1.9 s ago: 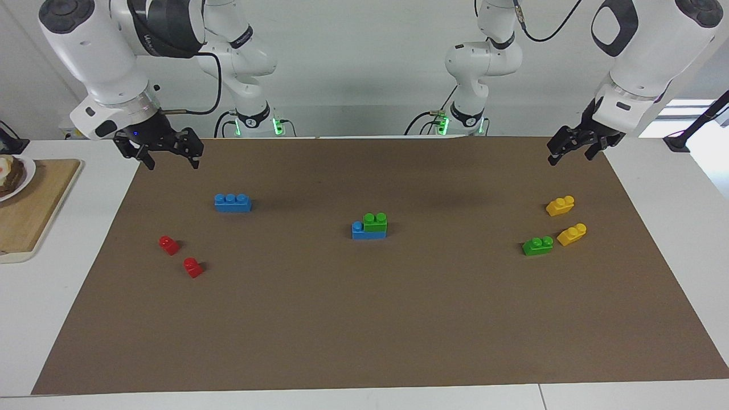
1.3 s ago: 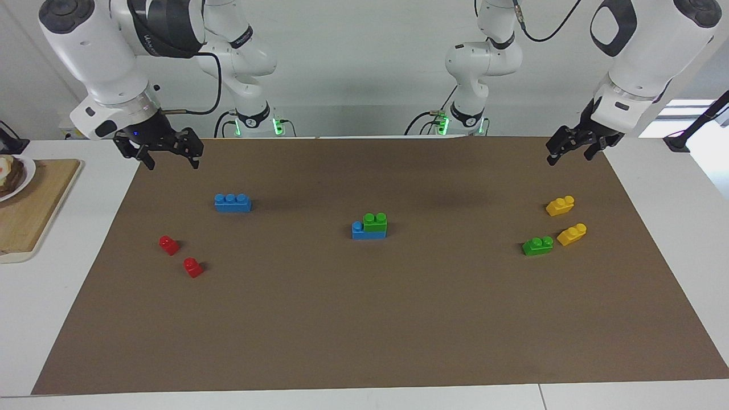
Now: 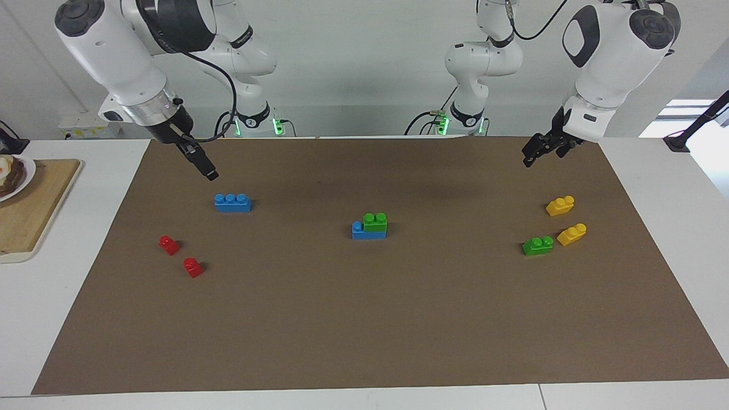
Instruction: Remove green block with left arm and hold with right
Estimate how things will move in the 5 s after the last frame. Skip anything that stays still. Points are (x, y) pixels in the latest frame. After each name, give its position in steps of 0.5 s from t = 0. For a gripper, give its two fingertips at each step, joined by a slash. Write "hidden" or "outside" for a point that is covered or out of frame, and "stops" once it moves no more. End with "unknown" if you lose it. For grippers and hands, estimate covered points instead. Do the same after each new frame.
robot's left gripper: (529, 164)/(559, 155) (523, 170)/(546, 155) (497, 184)/(508, 161) (489, 191)/(488, 164) (460, 208)/(455, 179) (426, 225)/(419, 196) (402, 243)/(392, 213) (396, 250)/(385, 221) (391, 246)/(382, 216) (388, 239)/(380, 210) (390, 229)/(381, 201)
robot's right gripper: (196, 155)/(214, 177) (235, 157)/(243, 183) (246, 159)/(252, 187) (260, 156)/(267, 184) (268, 155)/(275, 183) (280, 161)/(282, 190) (307, 170)/(308, 200) (316, 182)/(317, 211) (319, 188)/(322, 216) (328, 199)/(332, 225) (333, 204)/(337, 231)

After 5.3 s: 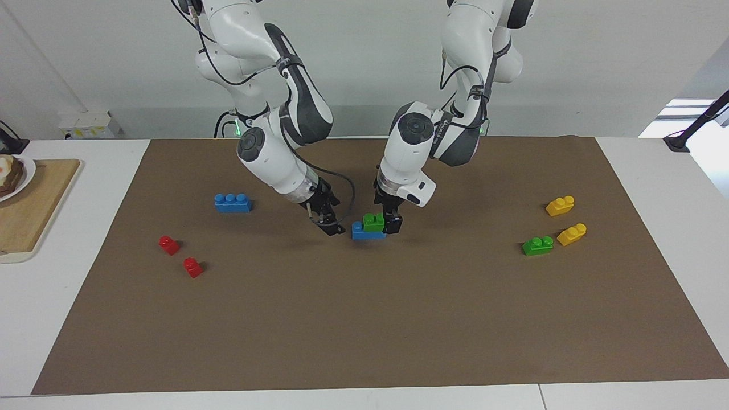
green block: (375, 222) (375, 222) (375, 222) (375, 222) (375, 221) (375, 218) (375, 218) (376, 217) (378, 213) (388, 201) (427, 188)
long blue block: (369, 230) (369, 230) (369, 230) (369, 230) (369, 229) (369, 227) (369, 227) (370, 226) (371, 226) (370, 228) (354, 230)
robot's left gripper: (386, 233)/(377, 206) (385, 233)/(377, 207) (383, 237)/(375, 211) (383, 238)/(375, 212) (379, 236)/(372, 210) (375, 235)/(368, 209) (377, 234)/(370, 209) (376, 228)/(373, 218) (378, 220)/(375, 210) (388, 211)/(386, 201) (438, 194)/(439, 184)
robot's right gripper: (339, 206)/(344, 232) (346, 210)/(351, 236) (348, 215)/(353, 240) (353, 217)/(357, 242) (357, 220)/(361, 241) (362, 227)/(363, 235) (362, 227)/(364, 236) (363, 226)/(364, 235) (362, 227)/(364, 236) (361, 228)/(363, 237) (335, 231)/(336, 240)

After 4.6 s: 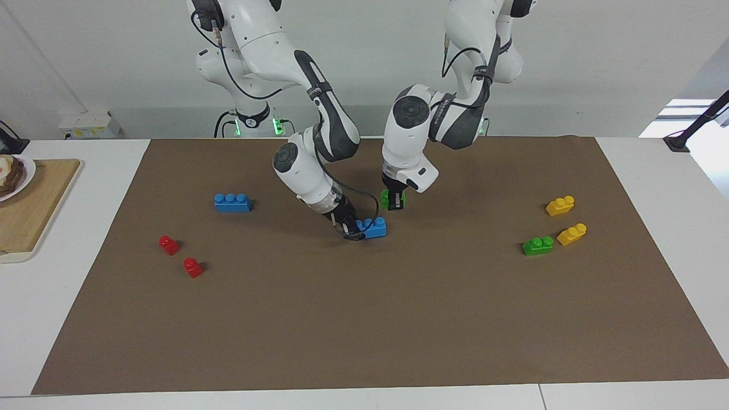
green block: (392, 199) (436, 186) (516, 161) (528, 165) (524, 187) (521, 202) (518, 209) stops
long blue block: (369, 229) (349, 230) (273, 234) (253, 235) (245, 235) (240, 236) stops
robot's left gripper: (394, 209)/(393, 199) (448, 190)/(449, 180) (508, 169)/(515, 163) (518, 179)/(526, 175) (513, 197)/(522, 194) (511, 208)/(520, 205) (508, 213)/(518, 211) (505, 212)/(528, 207) (523, 198)/(550, 191) (560, 182)/(588, 174) (562, 181)/(592, 174)
robot's right gripper: (360, 229)/(362, 238) (325, 230)/(326, 240) (266, 234)/(266, 244) (241, 234)/(240, 244) (236, 235)/(235, 244) (234, 236)/(232, 245) (234, 237)/(233, 246) (231, 232)/(229, 251) (227, 223)/(223, 247) (206, 207)/(203, 233) (191, 180)/(208, 196)

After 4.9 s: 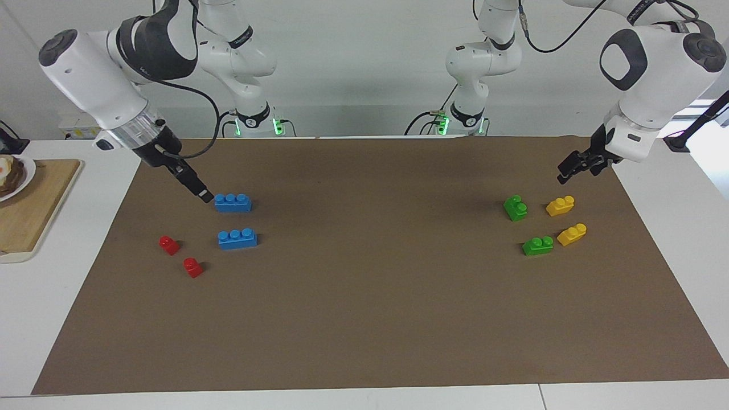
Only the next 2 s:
robot's left gripper: (564, 180)/(594, 172) (553, 183)/(584, 176) (549, 178)/(581, 172) stops
robot's right gripper: (196, 184)/(210, 201) (173, 171)/(206, 176) (156, 165)/(195, 166) (155, 162)/(194, 164) (151, 162)/(191, 164)

